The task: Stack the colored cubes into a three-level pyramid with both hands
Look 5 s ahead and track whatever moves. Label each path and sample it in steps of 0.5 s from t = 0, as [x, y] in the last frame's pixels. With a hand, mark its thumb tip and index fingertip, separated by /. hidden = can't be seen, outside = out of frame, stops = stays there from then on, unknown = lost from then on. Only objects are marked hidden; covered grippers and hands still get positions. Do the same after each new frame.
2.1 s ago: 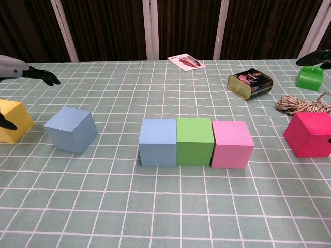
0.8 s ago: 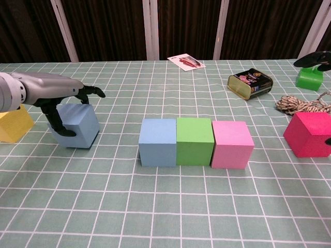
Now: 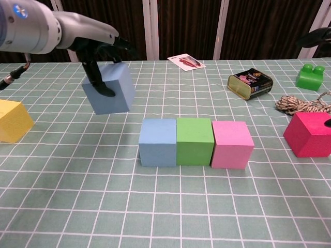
light blue cube: [109, 88] [160, 95] [202, 100] [219, 106] [220, 111] [219, 112] [220, 116] hidden hidden hidden hidden
left robot hand: [114, 95]/[137, 57] [167, 102]/[186, 64] [209, 108]/[226, 69] [226, 115]/[242, 73] [228, 121]/[243, 78] [228, 122]/[243, 80] [228, 127]/[243, 84] stops
right robot hand: [324, 123]/[296, 43] [328, 104]/[307, 23] [330, 90]/[317, 9] [330, 85]/[321, 5] [330, 85]/[321, 4] [330, 85]/[320, 4] [330, 85]/[321, 5] outside outside outside outside

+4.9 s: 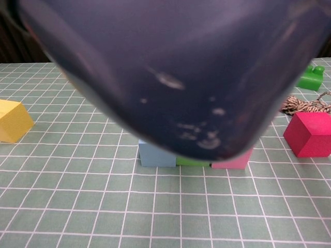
yellow cube: [8, 121] [8, 121] [8, 121] [8, 121] [8, 121] [8, 121] [8, 121] [8, 121] [8, 121] [8, 122] [12, 111]
left robot hand: [228, 128]/[243, 85] [229, 126]/[243, 82] [230, 102]/[241, 55] [216, 78]/[224, 32] [111, 50]/[118, 13] [25, 78]/[55, 30] [3, 97]/[18, 52] [0, 115]/[6, 70] [0, 129]/[13, 87] [0, 132]/[24, 95] [2, 117]/[31, 83]
right robot hand: outside [330, 88]/[319, 7] [330, 87]/[320, 6] [330, 87]/[318, 7] [330, 87]/[319, 7] [330, 95]/[313, 17] [330, 94]/[314, 16] [330, 92]/[317, 14] [330, 89]/[320, 10] stops

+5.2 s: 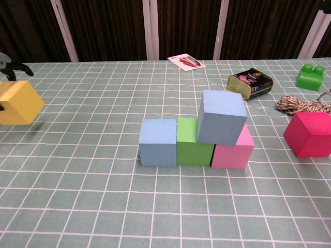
yellow cube: [16, 103] [54, 66] [136, 85] [162, 108] [168, 103] [167, 99] [170, 103] [174, 104] [172, 107] [172, 110] [174, 111]
left robot hand: [4, 109]/[33, 75] [44, 72]/[71, 35] [129, 91]/[151, 53] [156, 116]/[175, 76] [163, 111]/[180, 72] [163, 105]/[179, 69] [167, 109]/[182, 73] [172, 109]/[187, 73] [170, 113]/[186, 76] [171, 116]/[187, 79] [173, 117]/[188, 80]

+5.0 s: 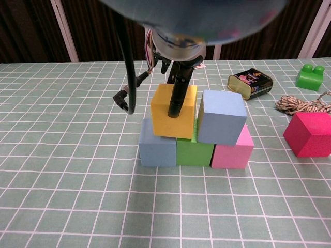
yellow cube: [174, 111] [176, 109] [178, 114] [178, 113] [178, 113] stops
left robot hand: [173, 117]/[188, 80] [175, 115]/[191, 79] [178, 120]/[193, 83] [178, 119]/[193, 83] [178, 119]/[193, 83] [178, 121]/[194, 85] [178, 121]/[194, 84] [178, 126]/[195, 85] [178, 124]/[194, 84] stops

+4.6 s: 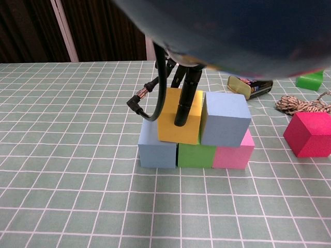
left robot hand: [179, 126]/[194, 85] [180, 123]/[194, 83] [185, 121]/[197, 78] [192, 108]/[203, 62] [182, 58]/[199, 9] [103, 39]/[117, 2] outside outside outside outside outside
right robot hand: outside outside outside outside outside [330, 83]/[321, 1] [328, 97]/[308, 15] [323, 126]/[292, 43] [320, 141]/[286, 59] [319, 165]/[275, 74] [323, 165]/[276, 75]

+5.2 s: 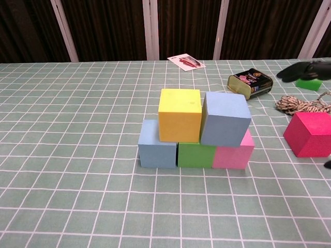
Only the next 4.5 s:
red cube: [312, 134] [312, 134] [312, 134] [312, 134] [313, 133] [318, 106] [326, 63] [307, 22] [264, 29] [219, 63]
right robot hand: [324, 165]/[277, 76] [330, 145]/[300, 68] [327, 151]/[289, 93] [325, 150]/[284, 103] [328, 143]/[298, 107] [330, 112]/[313, 82] [330, 65]/[325, 36] [323, 19]/[304, 0] [286, 28]/[260, 3] [234, 65]/[214, 20]

